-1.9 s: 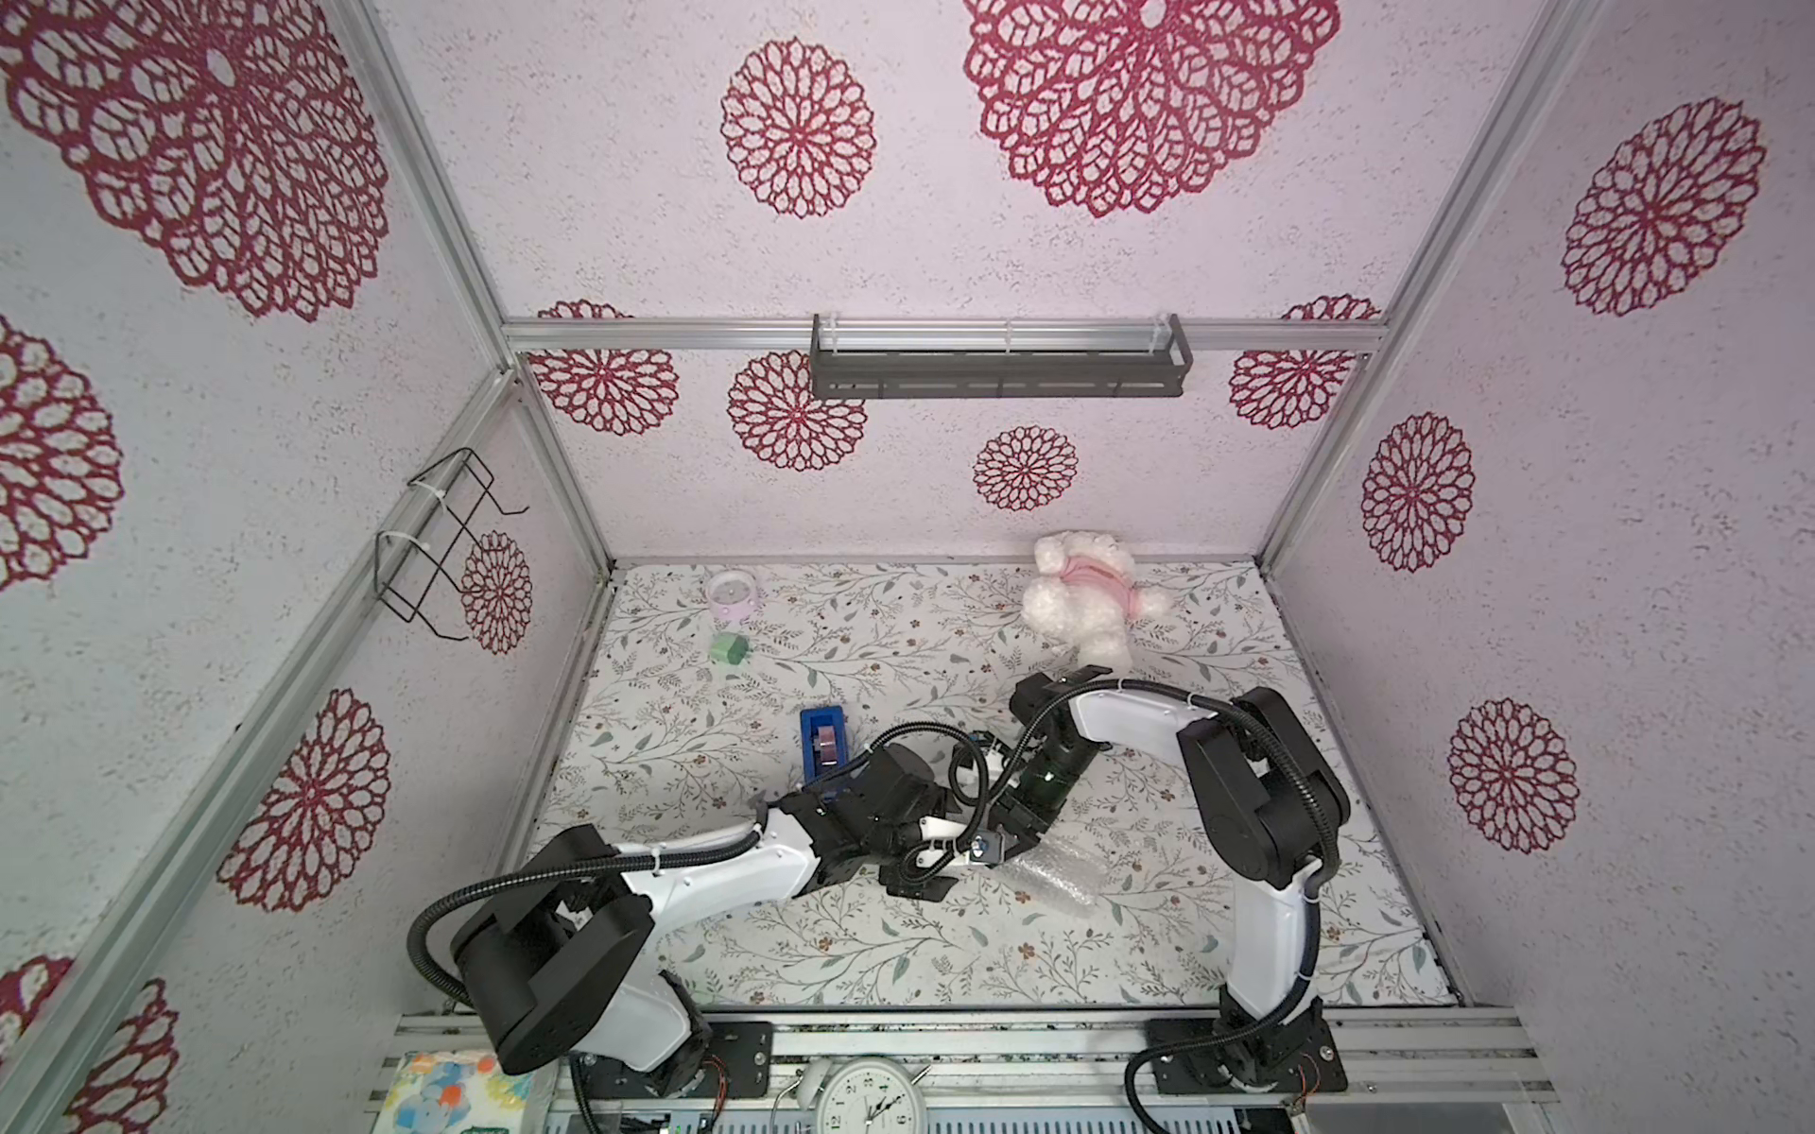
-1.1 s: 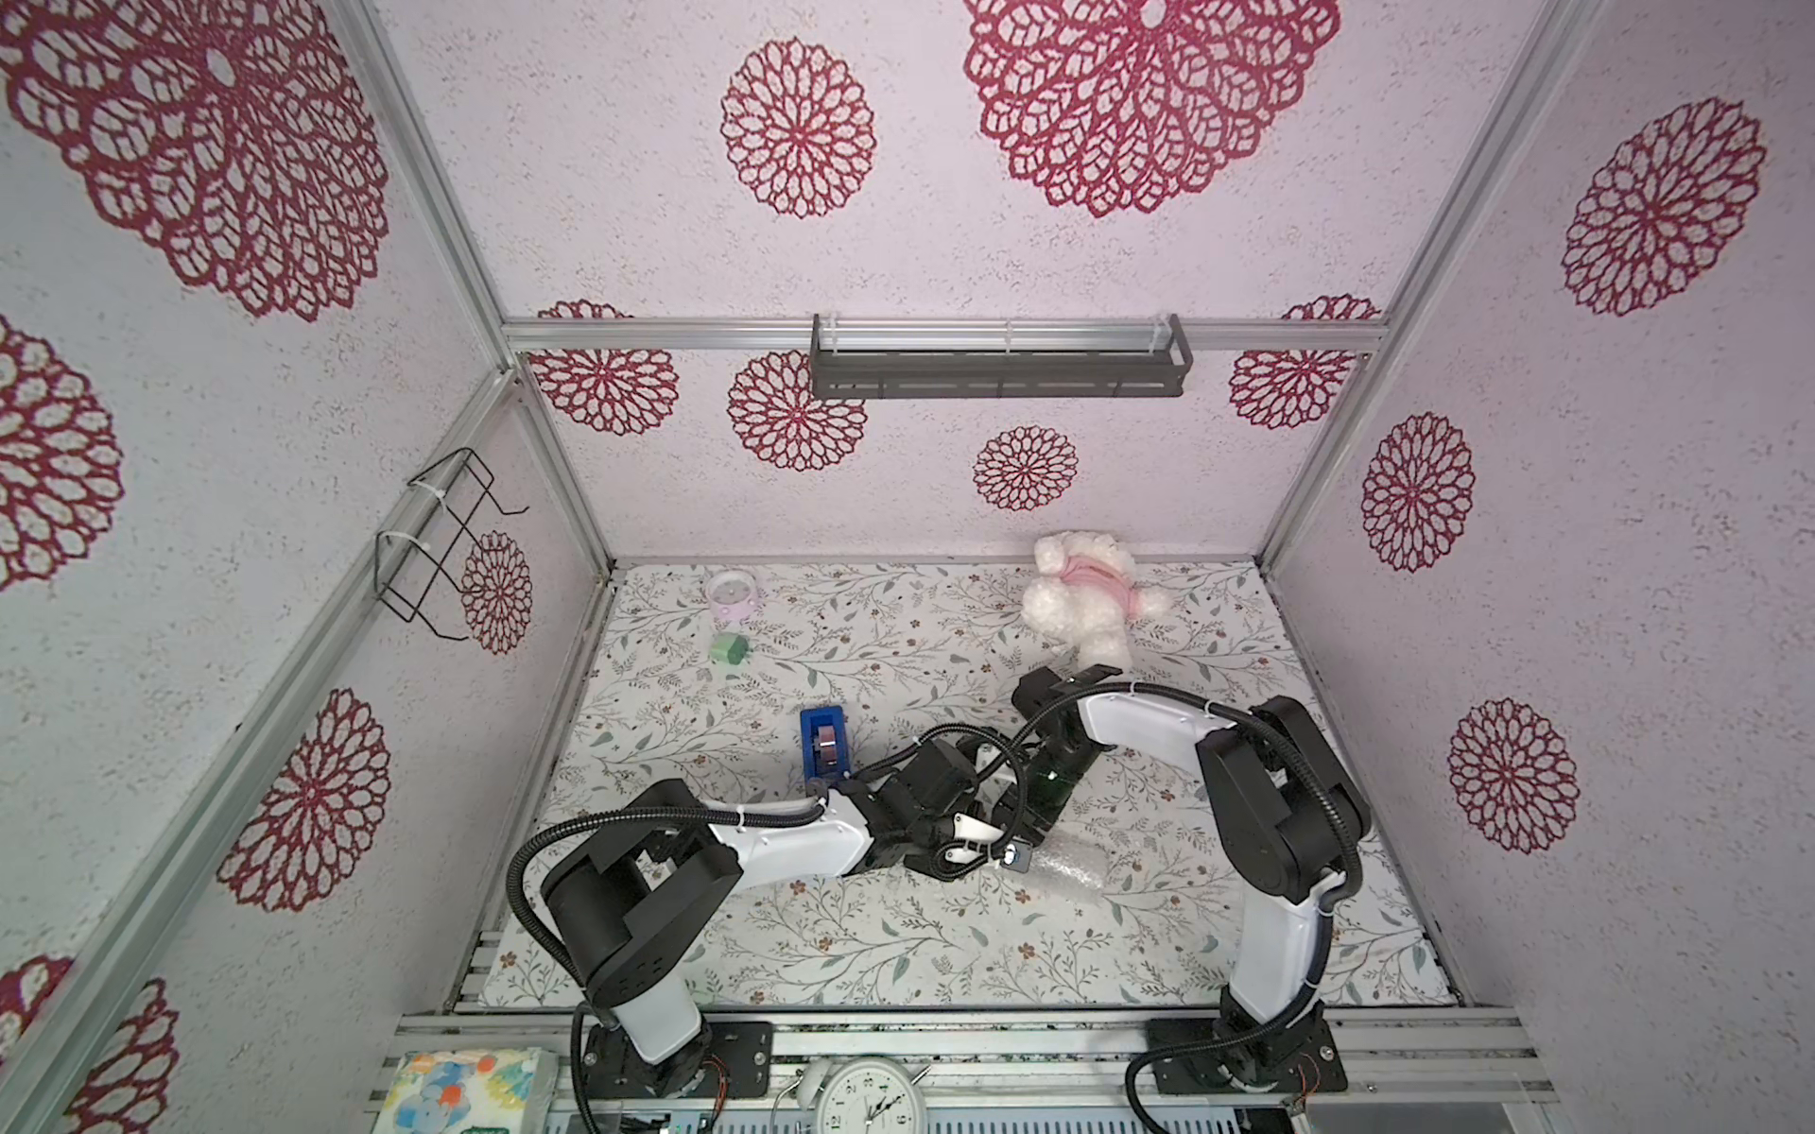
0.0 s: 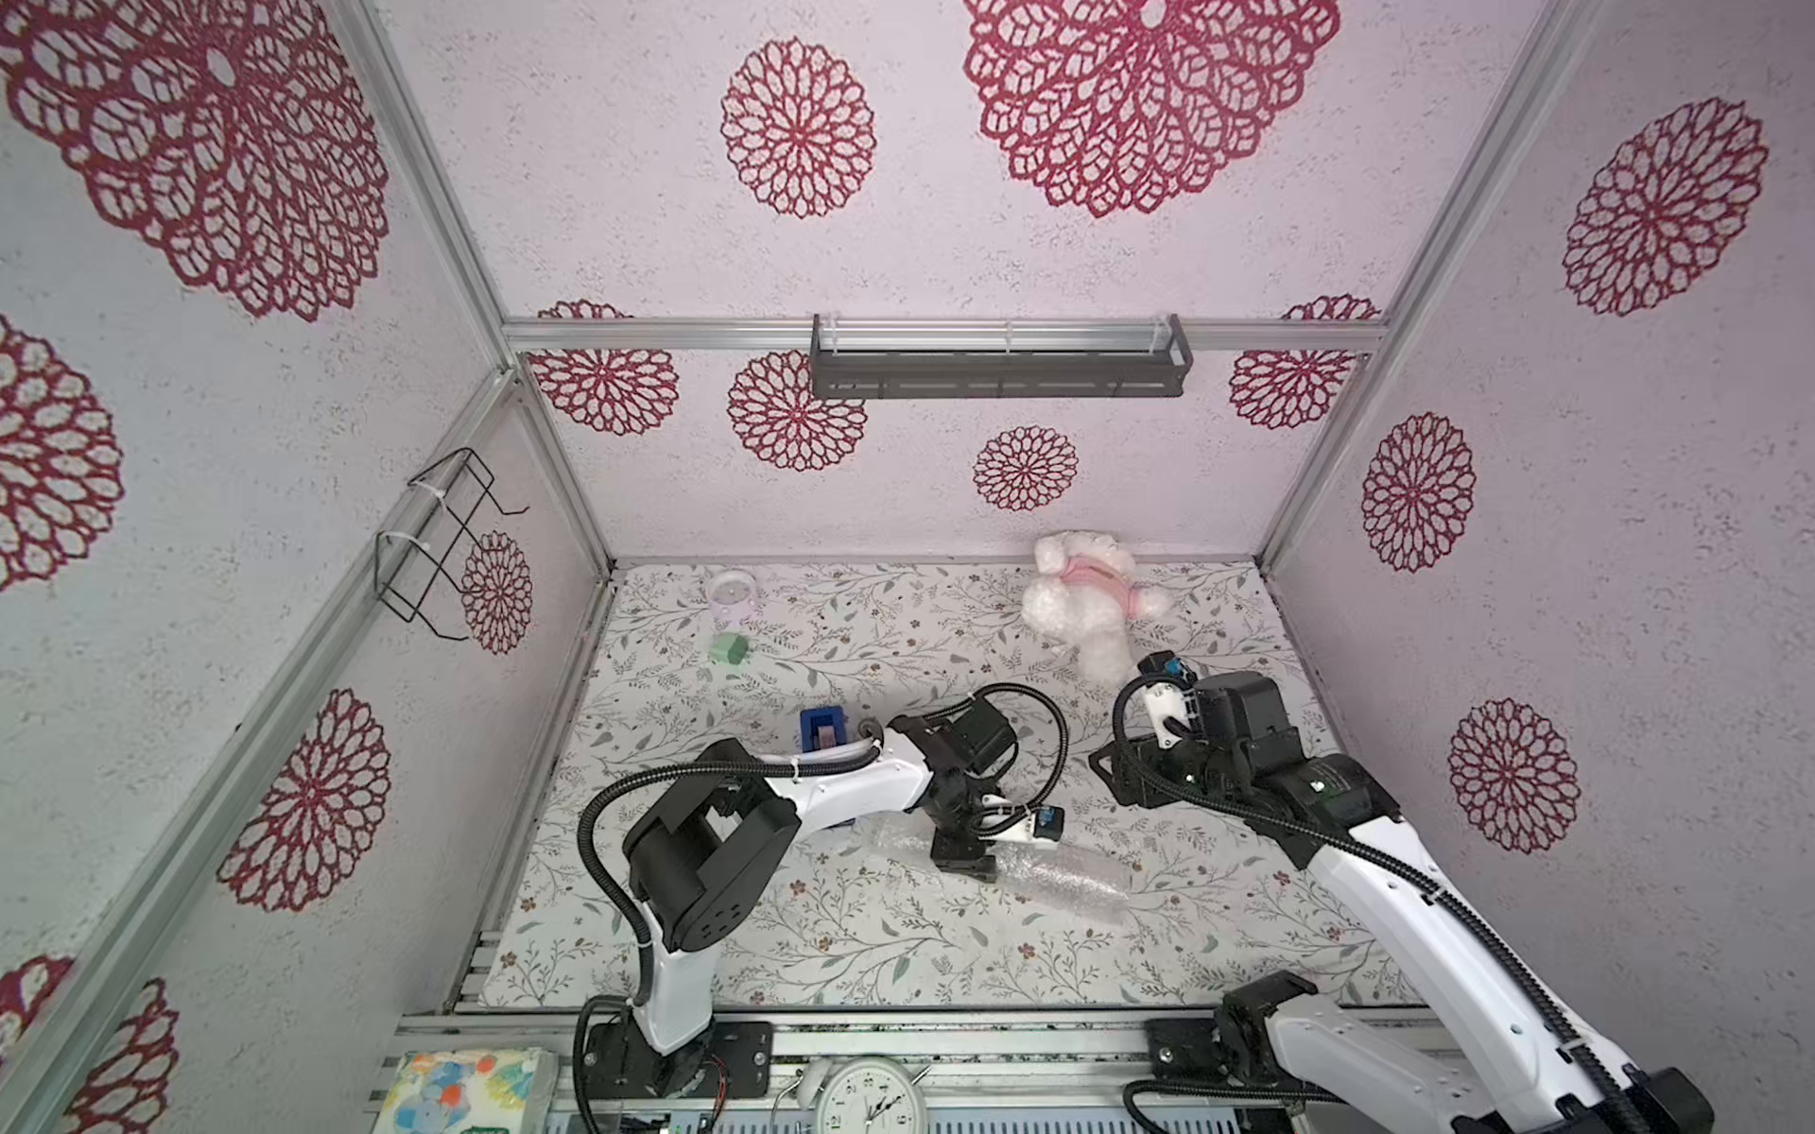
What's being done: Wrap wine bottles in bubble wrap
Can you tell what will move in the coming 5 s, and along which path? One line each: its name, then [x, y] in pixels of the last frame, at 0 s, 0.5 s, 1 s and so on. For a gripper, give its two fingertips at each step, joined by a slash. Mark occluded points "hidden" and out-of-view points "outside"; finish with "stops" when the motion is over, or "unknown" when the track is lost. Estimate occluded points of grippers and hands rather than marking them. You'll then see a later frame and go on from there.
bubble-wrapped bottle: [1004, 859] [997, 861] [995, 865] [995, 865] [995, 865] [1012, 858] [1024, 831] [1010, 794] stops
robot's left gripper: [994, 844]/[988, 885] [978, 840]/[970, 909] [962, 772]/[974, 848] [890, 787]/[964, 788] [947, 885]/[996, 838] [971, 853]/[1006, 817] [977, 787]/[1013, 760] [943, 743]/[991, 723] [904, 702]/[962, 688] [759, 790]/[807, 762] [785, 830]/[801, 806]
robot's right gripper: [1091, 761]/[1140, 751] [1049, 818]/[1090, 821] [1040, 817]/[1081, 819] [1038, 833]/[1082, 833] [1037, 842]/[1080, 836] [1036, 866]/[1068, 861] [1017, 830]/[1043, 831] [1016, 787]/[1053, 792] [1028, 777]/[1068, 782] [896, 785]/[926, 780] [836, 812]/[867, 810]

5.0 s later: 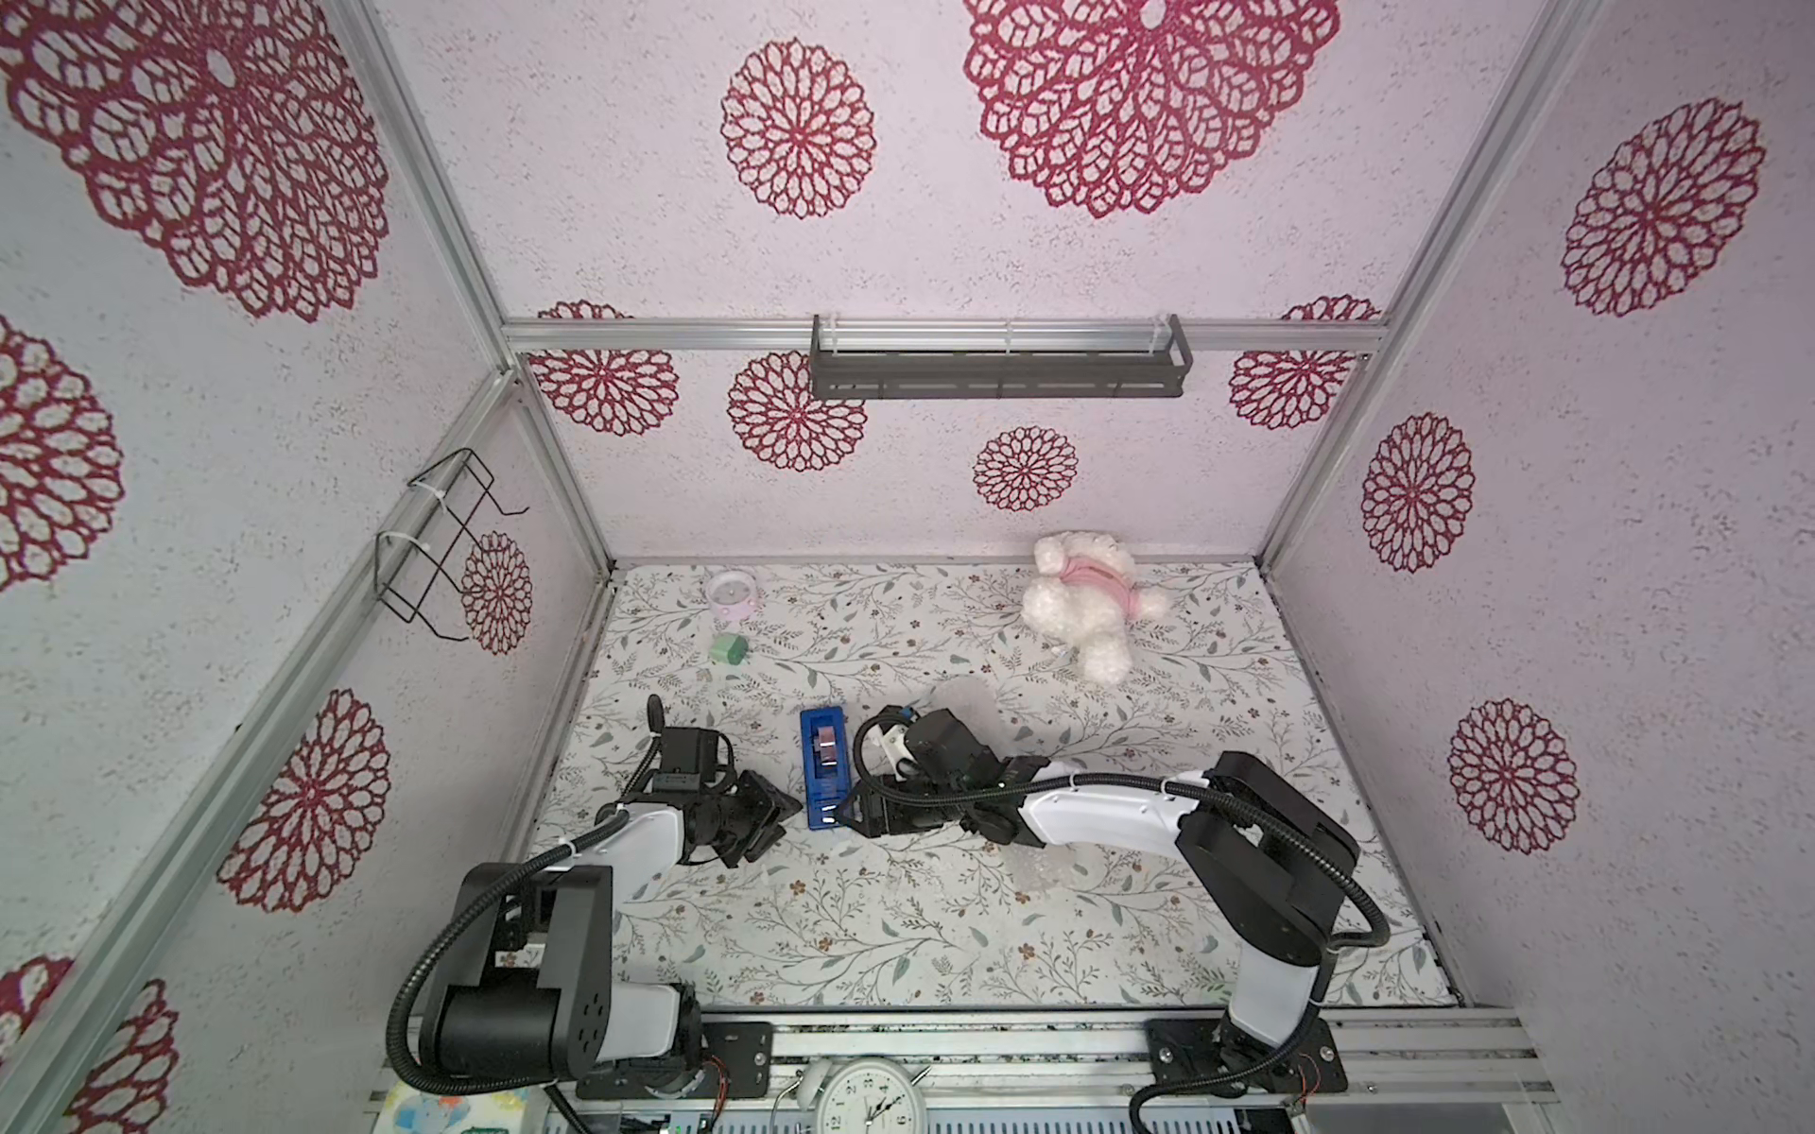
robot's left gripper: [785, 830]/[801, 806] [806, 809]/[820, 788] [813, 803]/[826, 784] [811, 804]/[825, 785] [808, 806]/[826, 781] [822, 791]/[839, 771] [835, 775]/[843, 765] [838, 769]/[844, 760] [839, 768]/[845, 759] [839, 767]/[845, 758] [825, 775]/[841, 755]
robot's right gripper: [836, 812]/[867, 810] [832, 801]/[862, 806] [833, 795]/[860, 801] [843, 789]/[849, 790] [845, 779]/[846, 779] [846, 778]/[847, 779] [856, 786]/[857, 786] [863, 798]/[864, 798] [865, 806]/[866, 806] stops

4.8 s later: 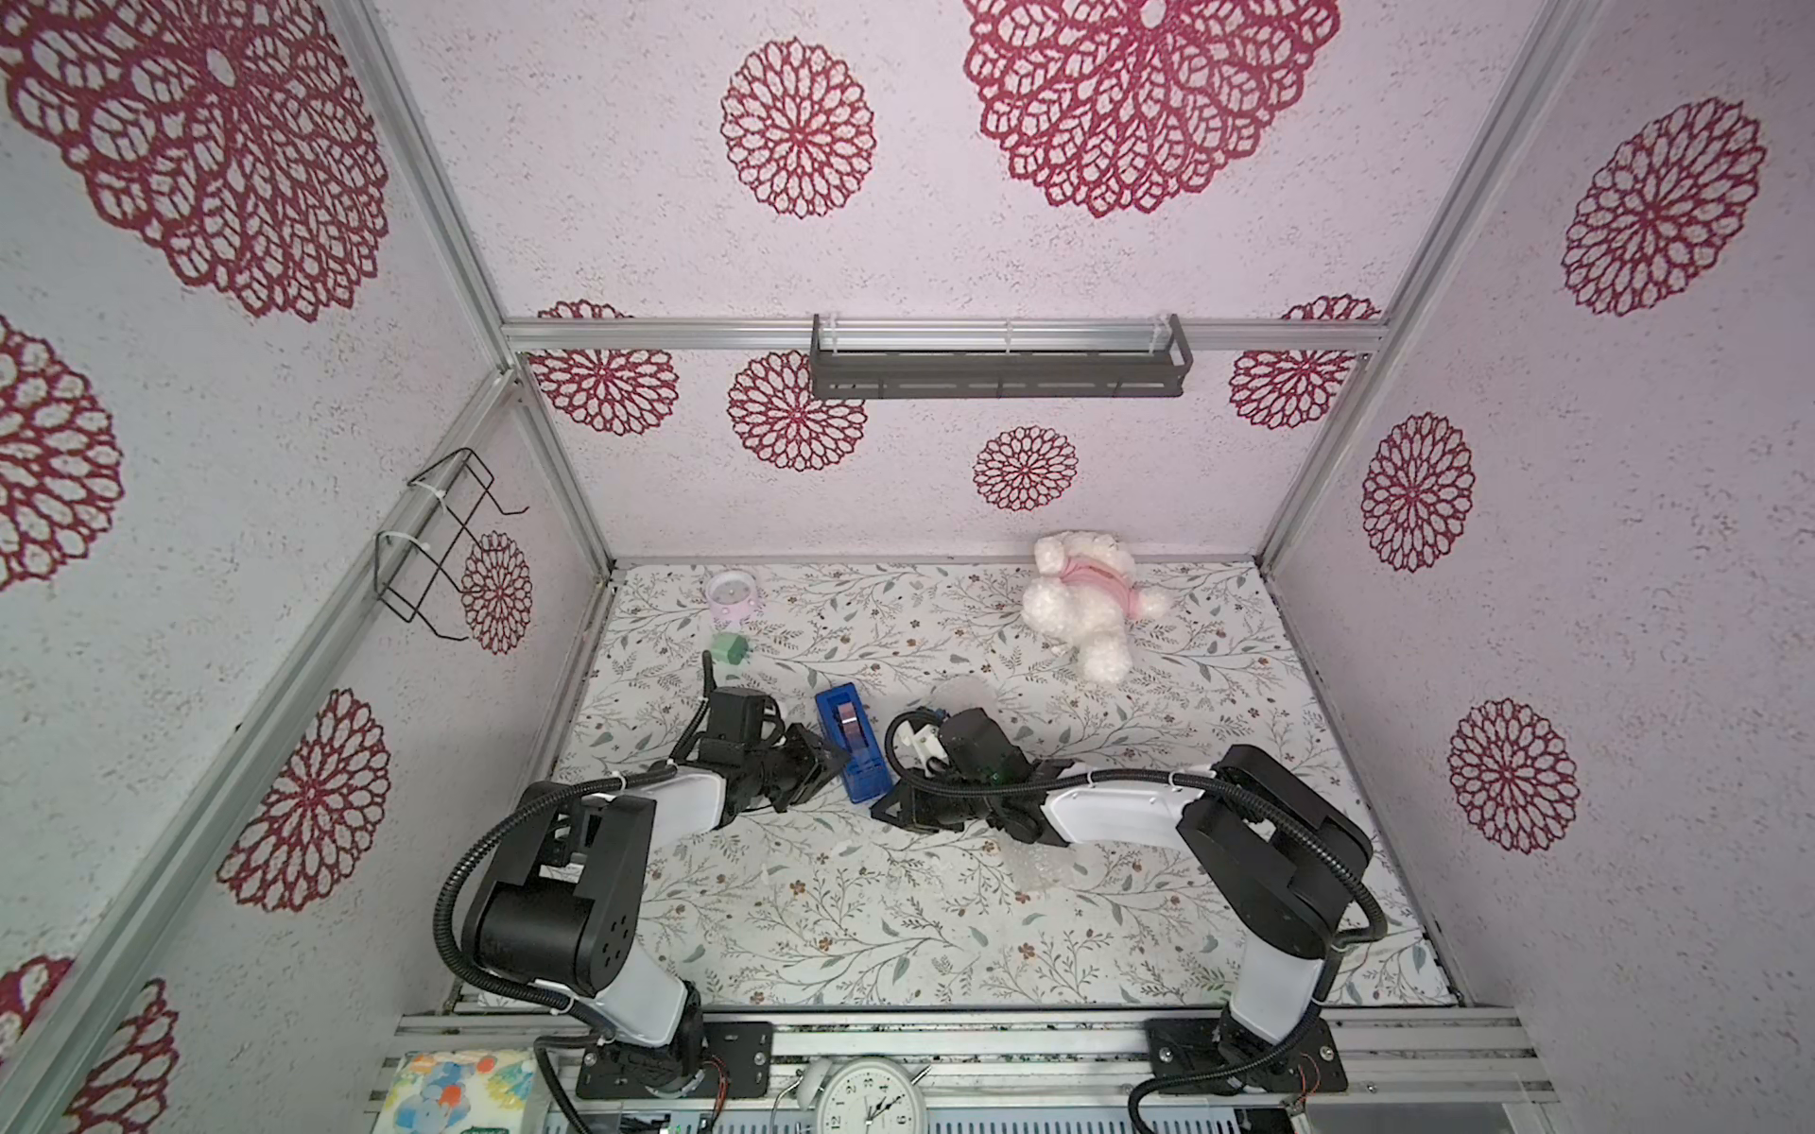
robot's left gripper: [835, 769]/[845, 756] [809, 772]/[826, 752] [854, 796]/[866, 781] [868, 793]/[878, 780] [879, 805]/[882, 801] [849, 798]/[871, 772] [793, 700]/[827, 695] [863, 699]/[887, 746] [877, 702]/[897, 737] [890, 719]/[890, 721] [877, 707]/[879, 708]
robot's right gripper: [872, 813]/[873, 814] [873, 814]/[874, 814] [874, 814]/[875, 815] [875, 815]/[876, 815] [880, 819]/[882, 819] [893, 818]/[895, 818] [916, 760]/[917, 759] [922, 752]/[923, 750] [921, 752]/[921, 751] [922, 745]/[922, 743] [951, 726]/[986, 689]

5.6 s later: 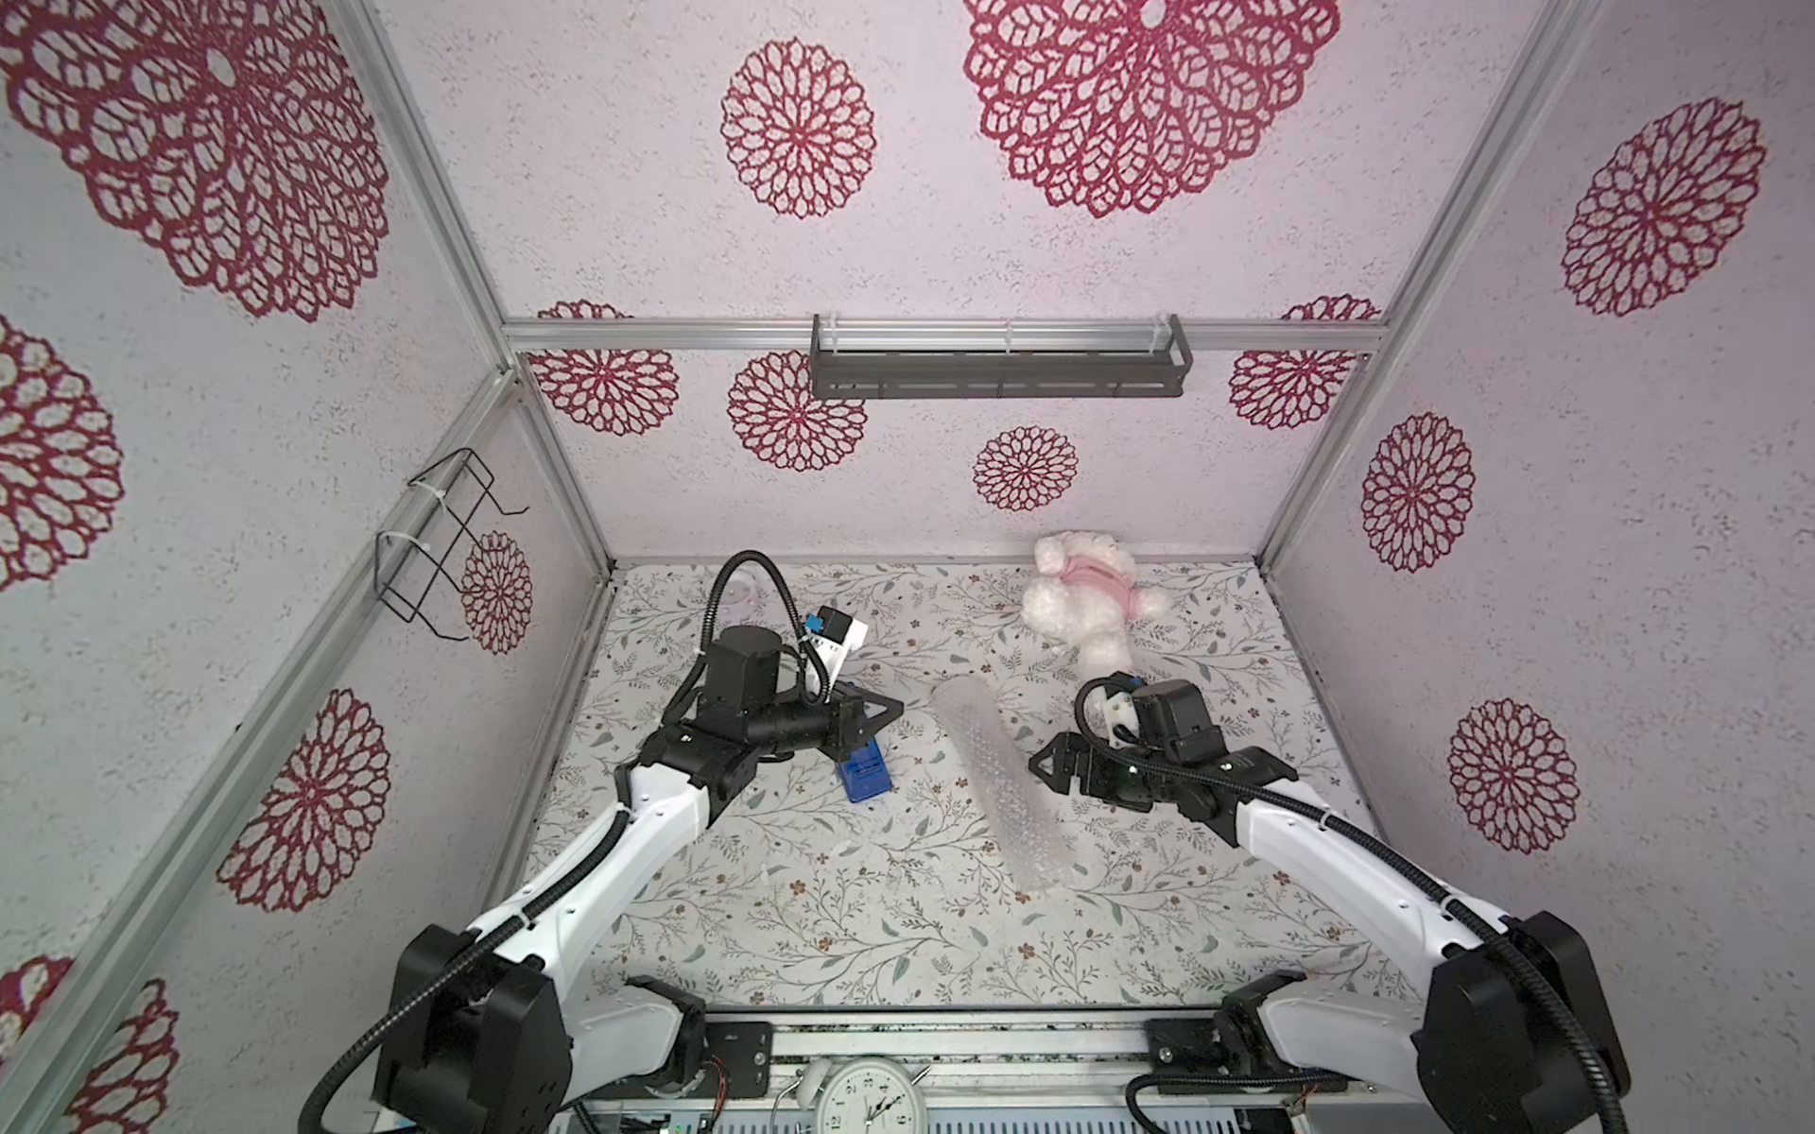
robot's left gripper: [901, 708]/[902, 709] [948, 717]/[949, 717] [960, 714]/[961, 714] [956, 716]/[958, 716] [917, 722]/[919, 722] [872, 723]/[874, 722] [862, 714]/[863, 713] [861, 716]/[862, 715] [860, 722]/[861, 721] [861, 724]/[863, 723] [887, 728]/[888, 728]
robot's right gripper: [1031, 763]/[1087, 779] [1016, 789]/[1065, 815] [1004, 793]/[1048, 819] [996, 805]/[1026, 822] [988, 807]/[1020, 812] [993, 806]/[1029, 794] [993, 807]/[1023, 785] [972, 809]/[1011, 782] [953, 787]/[996, 764] [1064, 750]/[1094, 753] [1050, 769]/[1068, 773]

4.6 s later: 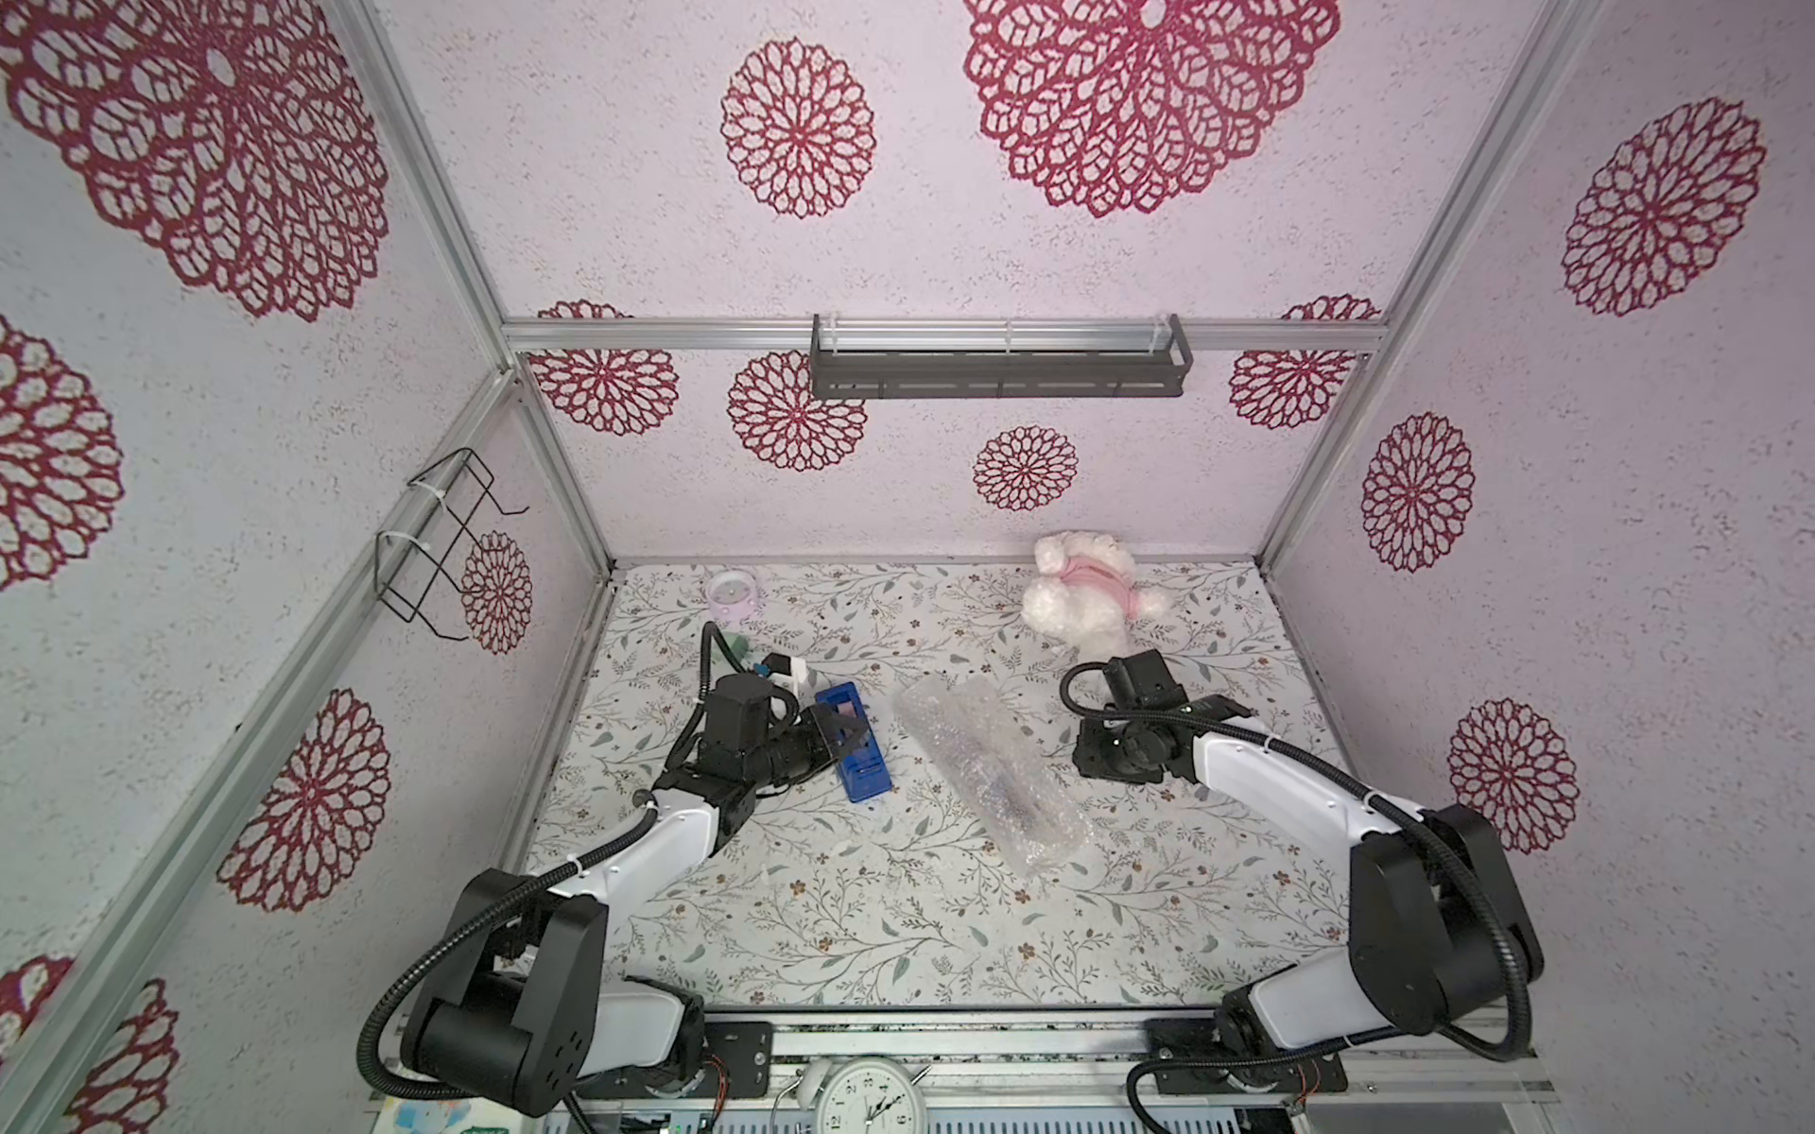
robot's left gripper: [865, 728]/[866, 727] [888, 725]/[889, 724] [894, 728]/[895, 727] [913, 722]/[914, 722] [958, 714]/[959, 713] [971, 732]/[971, 730] [988, 723]/[989, 722] [971, 752]/[972, 751] [955, 753]/[956, 752] [936, 776]/[937, 774] [923, 775]/[924, 774]
robot's right gripper: [1073, 758]/[1098, 762] [1039, 765]/[1057, 770] [1017, 769]/[1034, 774] [997, 780]/[1014, 783] [990, 790]/[1009, 793] stops

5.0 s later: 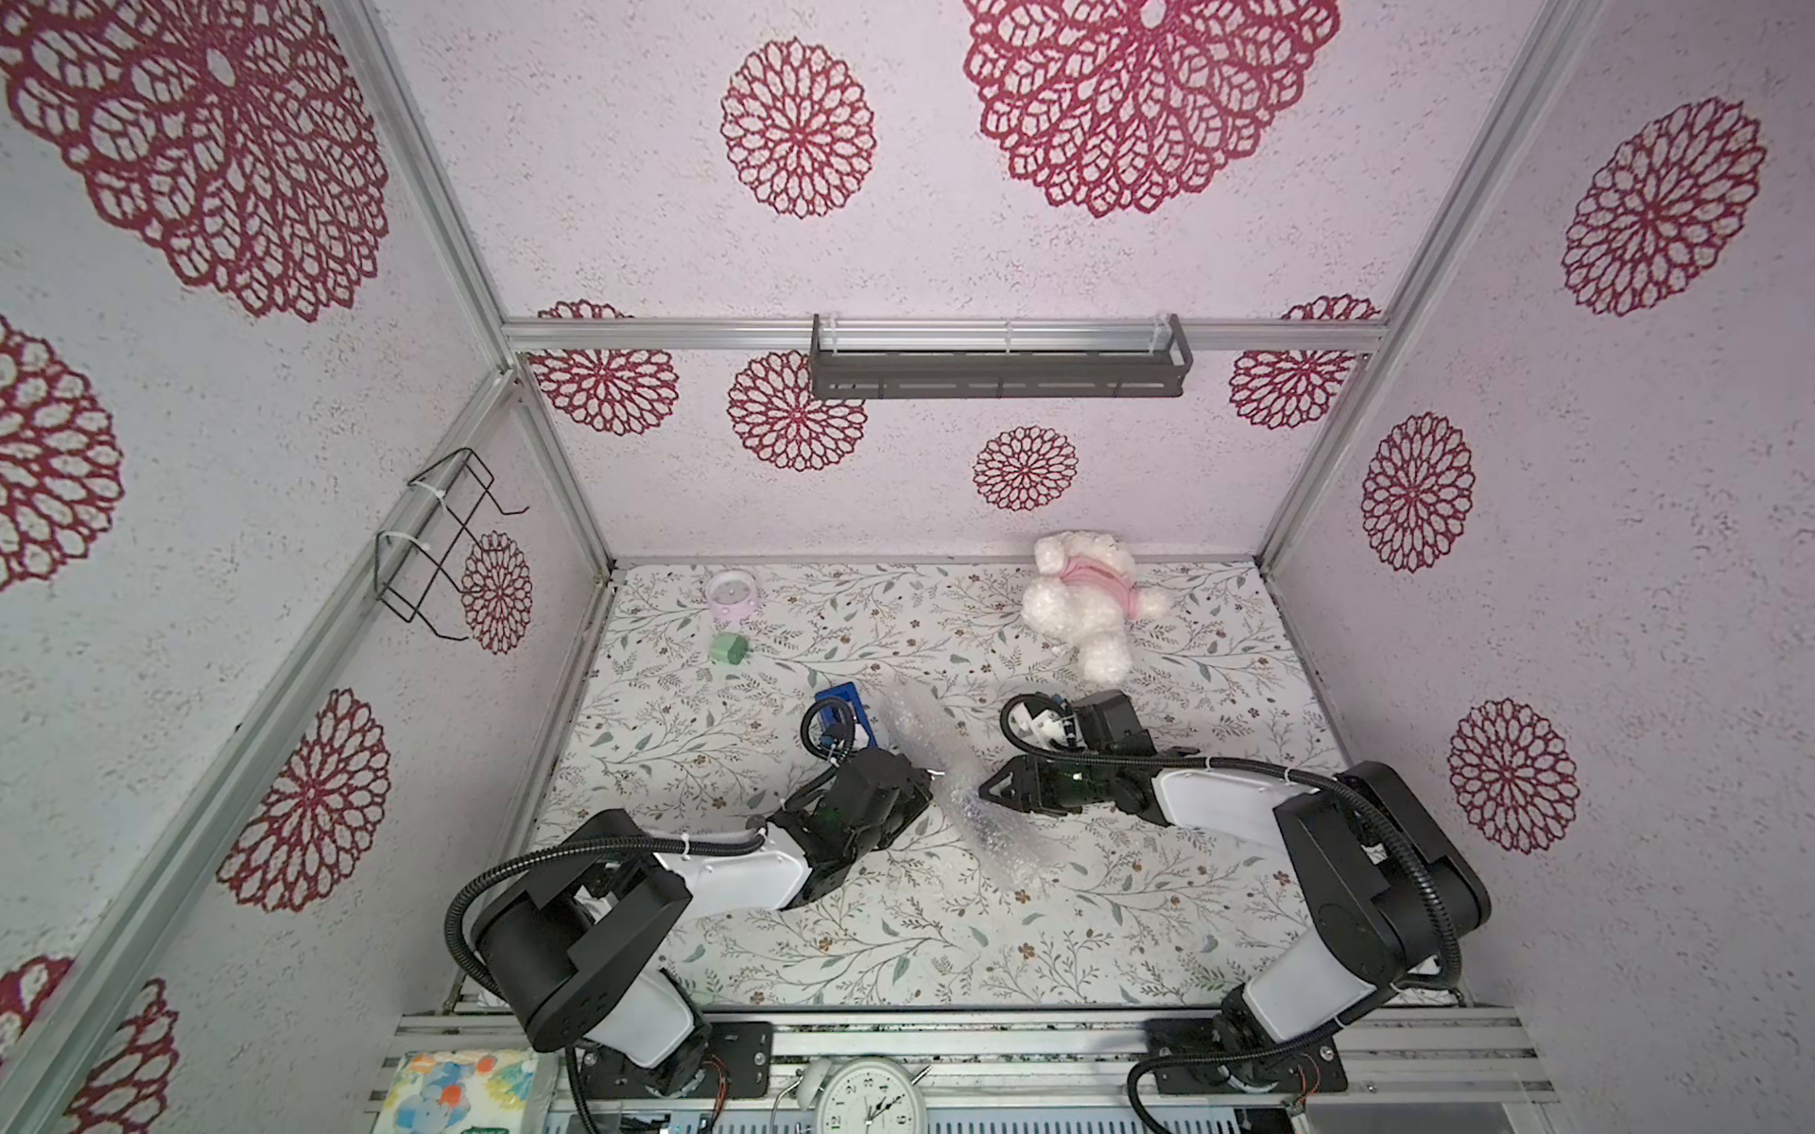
robot's left gripper: [923, 775]/[924, 774] [927, 775]/[928, 774] [926, 774]/[927, 772] [948, 721]/[949, 720] [967, 728]/[968, 727] [983, 724]/[984, 723] [947, 755]/[948, 754] [936, 764]/[937, 763] stops
robot's right gripper: [981, 791]/[1001, 795] [976, 766]/[999, 767] [973, 765]/[989, 765] [967, 773]/[981, 773] [967, 777]/[980, 776] [967, 777]/[980, 777] [967, 777]/[980, 777] [967, 777]/[980, 777] [965, 772]/[982, 772] [967, 755]/[985, 754] [942, 766]/[957, 762]

